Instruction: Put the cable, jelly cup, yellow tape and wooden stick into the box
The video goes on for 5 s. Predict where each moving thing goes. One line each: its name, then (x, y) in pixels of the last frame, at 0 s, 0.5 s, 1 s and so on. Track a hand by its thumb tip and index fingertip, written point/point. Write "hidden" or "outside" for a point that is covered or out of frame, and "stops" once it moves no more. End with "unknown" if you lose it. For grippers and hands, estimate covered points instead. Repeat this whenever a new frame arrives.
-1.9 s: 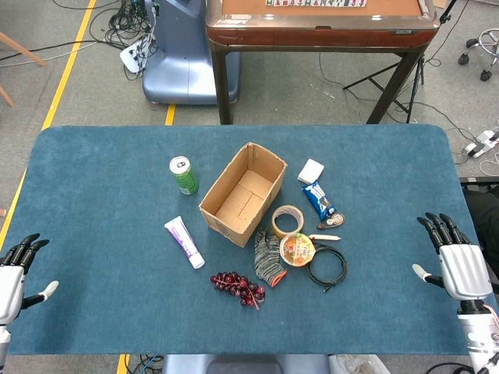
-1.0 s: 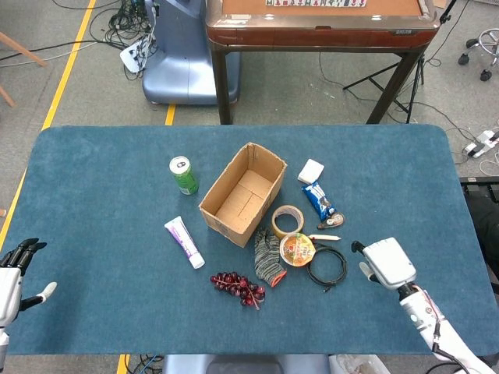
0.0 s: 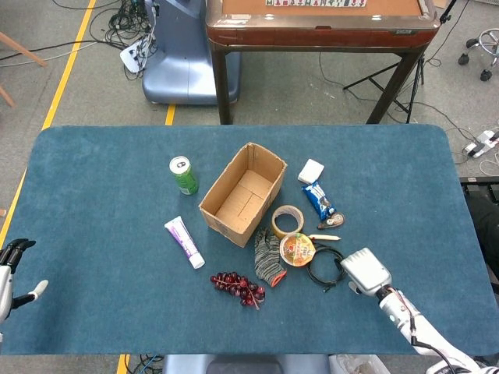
coiled black cable: (326, 266) (326, 266) (327, 267) (326, 263) (325, 258) (314, 244) (295, 216) (278, 178) (258, 186) (253, 202) (253, 202)
right robot hand: (349, 283)/(338, 266) (344, 280)/(334, 268) (341, 279)/(334, 269) (339, 277)/(333, 268) (333, 270)/(327, 262) (323, 257)/(316, 248) (307, 232)/(299, 221) (288, 193)/(281, 179) (274, 195)/(261, 163) (283, 213)/(265, 179) (309, 245)/(293, 221)

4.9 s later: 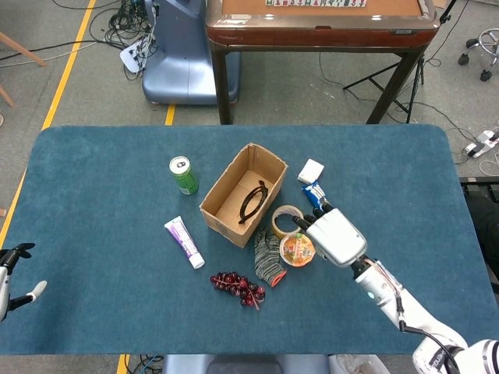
orange jelly cup: (297, 249) (297, 249) (297, 249) hidden hidden hidden hidden hidden hidden hidden (257, 192)
right robot hand: (310, 243)/(294, 219) (305, 251)/(290, 228) (300, 257)/(284, 235) (295, 260)/(276, 240) (292, 261)/(272, 243) (291, 259)/(272, 243) (295, 257)/(277, 242) (296, 258)/(278, 243) (293, 261)/(273, 242) (279, 237)/(261, 213) (264, 212)/(245, 185)

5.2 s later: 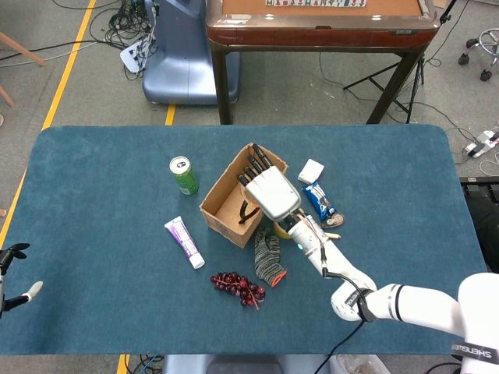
yellow tape roll: (289, 221) (289, 221) (289, 221) (289, 221) (289, 221) (289, 221) (288, 220) (288, 218) (275, 230) (259, 233) (249, 212)
right robot hand: (258, 204)/(239, 176) (251, 210)/(221, 170) (293, 221)/(278, 197) (309, 226)/(298, 204) (307, 231)/(295, 210) (303, 231)/(292, 213) (299, 228)/(289, 215) (297, 227)/(282, 217) (286, 240)/(271, 232) (270, 246)/(258, 234) (264, 223)/(250, 207)

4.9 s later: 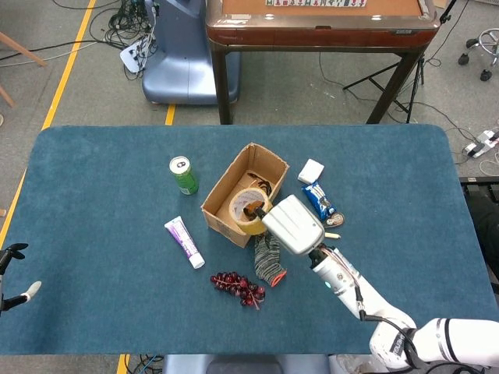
yellow tape roll: (251, 211) (239, 213) (235, 214) stops
right robot hand: (264, 225)/(250, 212) (264, 212)/(247, 188) (277, 214)/(259, 182) (327, 239)/(317, 217) (342, 238)/(332, 219) (344, 238)/(335, 220) (336, 238)/(327, 222) (324, 238)/(316, 223) (319, 238)/(310, 225) (318, 245)/(310, 235) (324, 251)/(314, 240)

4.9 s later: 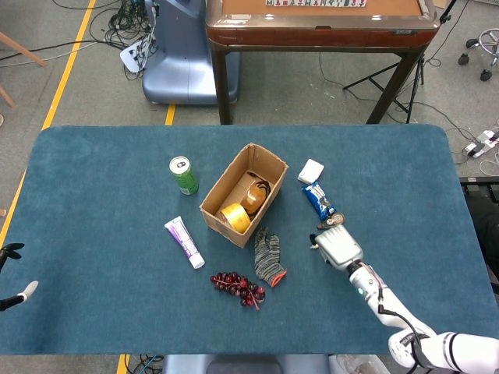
pencil-shaped wooden stick: (326, 242) (325, 242) (325, 242) (325, 242) (325, 242) (325, 244) (314, 236) (292, 203) (264, 191) (253, 193) (254, 196)
right robot hand: (322, 251)/(313, 242) (332, 252)/(320, 230) (333, 249)/(322, 228) (332, 247)/(323, 227) (329, 246)/(321, 232) (327, 247)/(321, 236) (317, 240)/(311, 229) (296, 208)/(289, 196) (269, 196)/(261, 182) (259, 201)/(243, 169) (302, 213)/(296, 193)

